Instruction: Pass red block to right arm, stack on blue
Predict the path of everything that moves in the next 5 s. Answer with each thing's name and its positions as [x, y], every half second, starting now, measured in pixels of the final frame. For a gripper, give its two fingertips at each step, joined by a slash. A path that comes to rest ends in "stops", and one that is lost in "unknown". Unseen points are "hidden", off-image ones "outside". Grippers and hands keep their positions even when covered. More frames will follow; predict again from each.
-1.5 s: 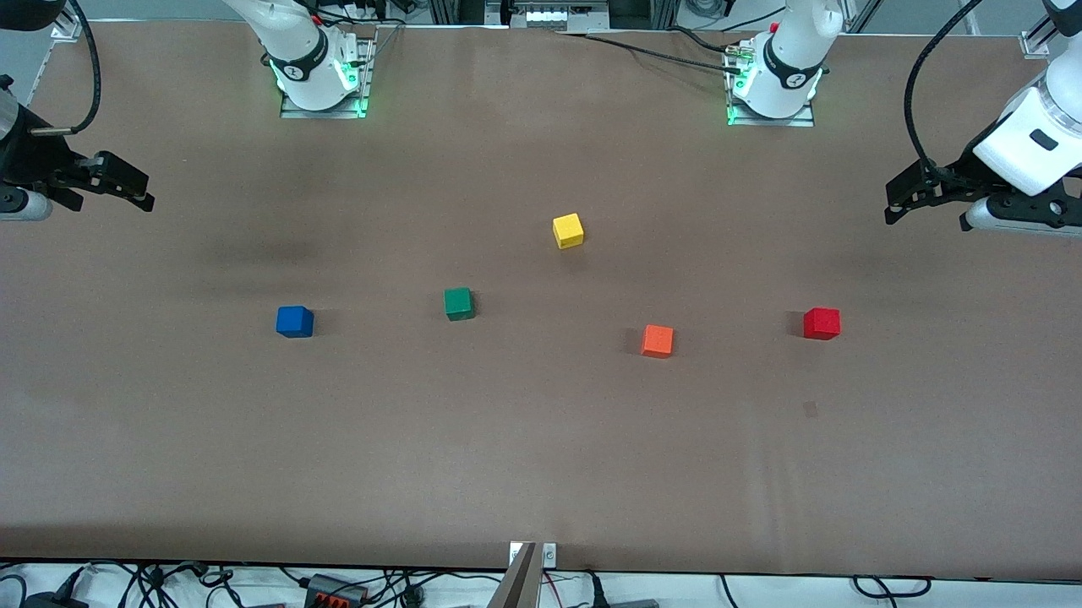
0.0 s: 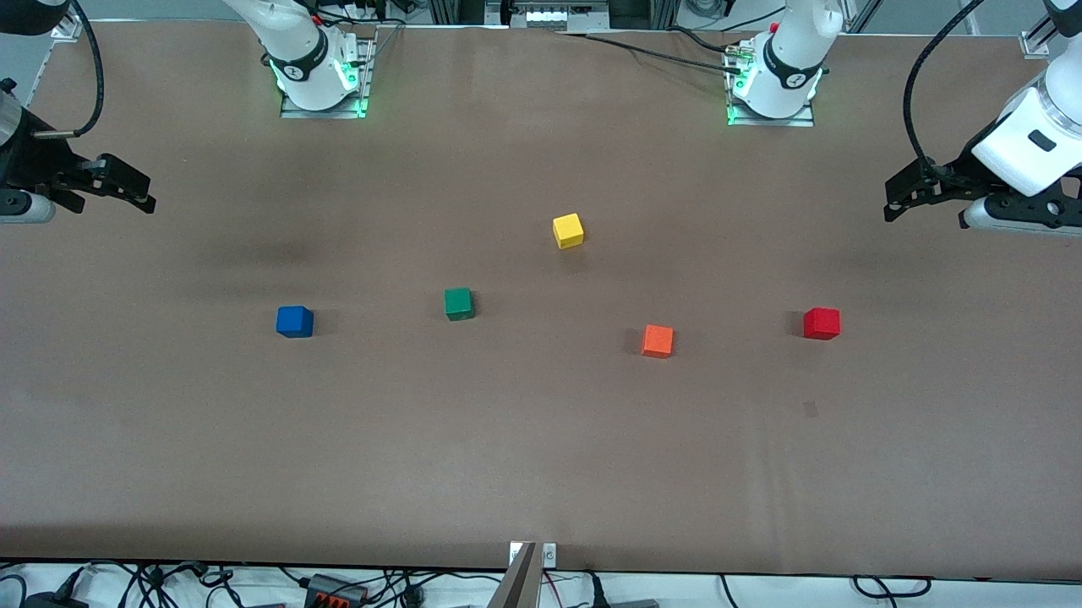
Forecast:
red block: [822, 323] [822, 323] [822, 323] [822, 323] [822, 323] [822, 323] [822, 323] [827, 326] [833, 319] [786, 299] [695, 297]
robot's left gripper: [887, 216]/[956, 223] [881, 218]/[948, 224] [882, 237]/[945, 242] [860, 276]/[916, 279] [842, 312]/[891, 319] [812, 319]/[857, 327] [802, 320]/[842, 327] [809, 323]/[835, 329] [834, 317]/[861, 330] [786, 275]/[810, 296] [708, 251]/[716, 283]
robot's right gripper: [85, 208]/[150, 208] [85, 207]/[150, 207] [85, 207]/[150, 207] [86, 207]/[151, 207] [88, 207]/[153, 207] [91, 208]/[155, 208] [98, 207]/[161, 207] [137, 215]/[195, 211] [222, 226]/[270, 216] [310, 236]/[340, 227] [362, 249]/[371, 237]

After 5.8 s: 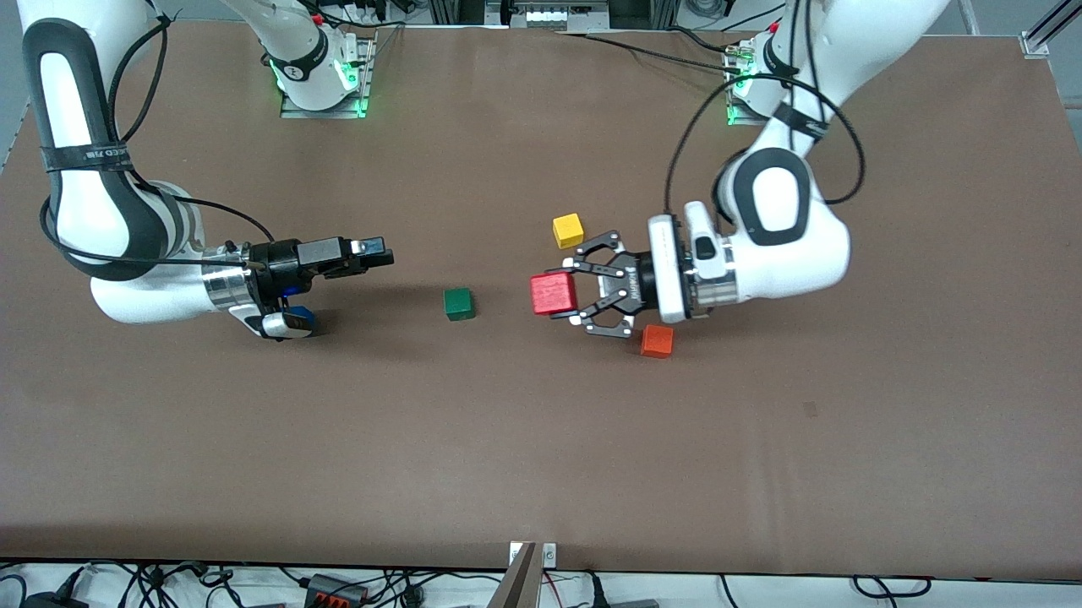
red block: [553, 292] [498, 277] [471, 262] [467, 260] [468, 261] [468, 263] [468, 264] [465, 267] [433, 274] [371, 285] [309, 297]
robot's left gripper: [550, 278]/[555, 315] [485, 264]/[492, 300] [460, 246]/[464, 281] [461, 249]/[465, 284] [461, 250]/[466, 285] [462, 251]/[467, 286] [462, 251]/[467, 286] [473, 246]/[483, 306] [519, 253]/[523, 316] [552, 246]/[553, 306] [597, 249]/[604, 304]
robot's right gripper: [393, 255]/[386, 244] [412, 254]/[400, 247] [431, 271]/[420, 265] [449, 271]/[441, 266] [468, 268]/[464, 261] [478, 265]/[474, 260] [481, 264]/[478, 260] [480, 265]/[478, 262] [453, 271]/[457, 265] [376, 281]/[391, 274] [279, 301]/[304, 291]

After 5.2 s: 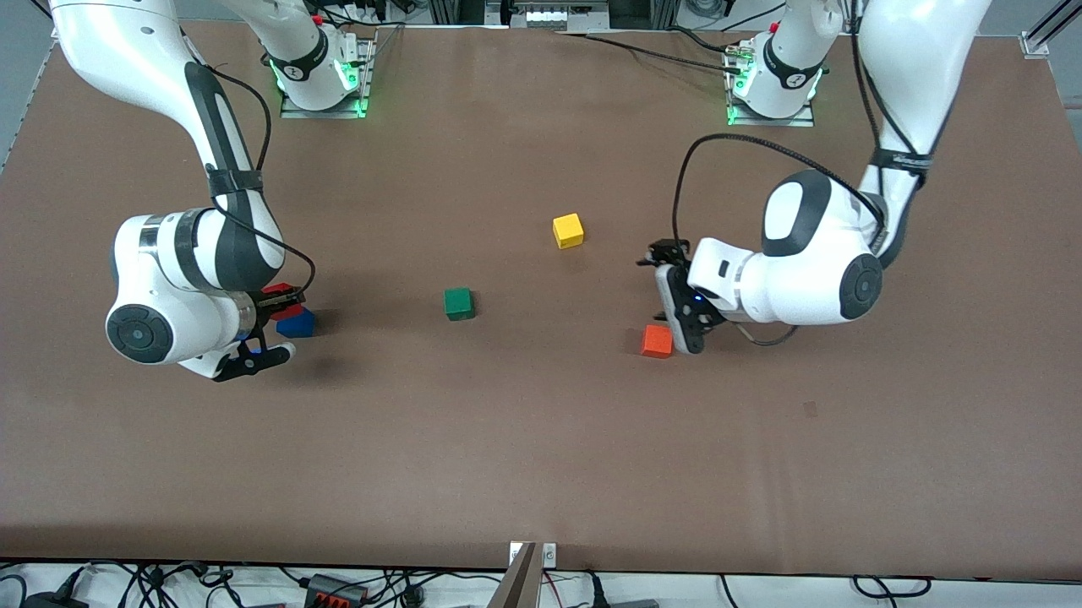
robot's left gripper: [637, 262]/[651, 312] [720, 272]/[755, 308] [794, 260]/[847, 285] [895, 249]/[965, 263] [912, 225]/[985, 235] [898, 216]/[967, 227] [894, 209]/[962, 219] stops
robot's right gripper: [267, 304]/[295, 296] [262, 318]/[290, 315] [266, 311]/[294, 311] [270, 304]/[298, 305] [270, 306]/[297, 306] [269, 309]/[296, 309] [271, 311]/[298, 311] [257, 319]/[298, 320] [213, 308]/[267, 308] [136, 285]/[199, 288] [50, 279]/[116, 287]

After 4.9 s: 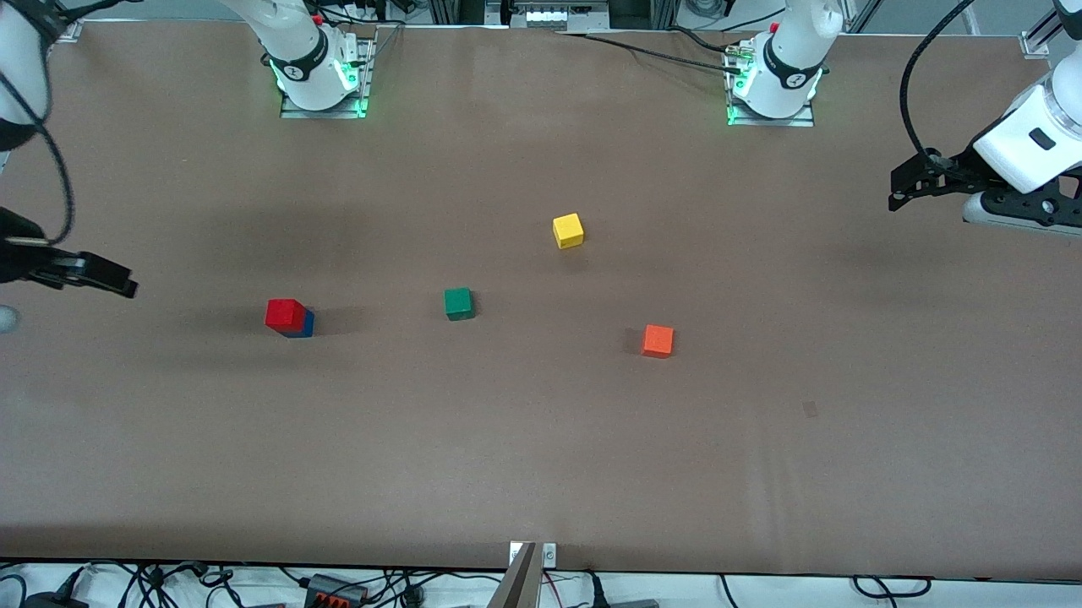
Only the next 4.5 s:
robot's right gripper: [63, 282]/[129, 290] [26, 259]/[94, 263] [39, 243]/[107, 247] [65, 213]/[130, 216] stops

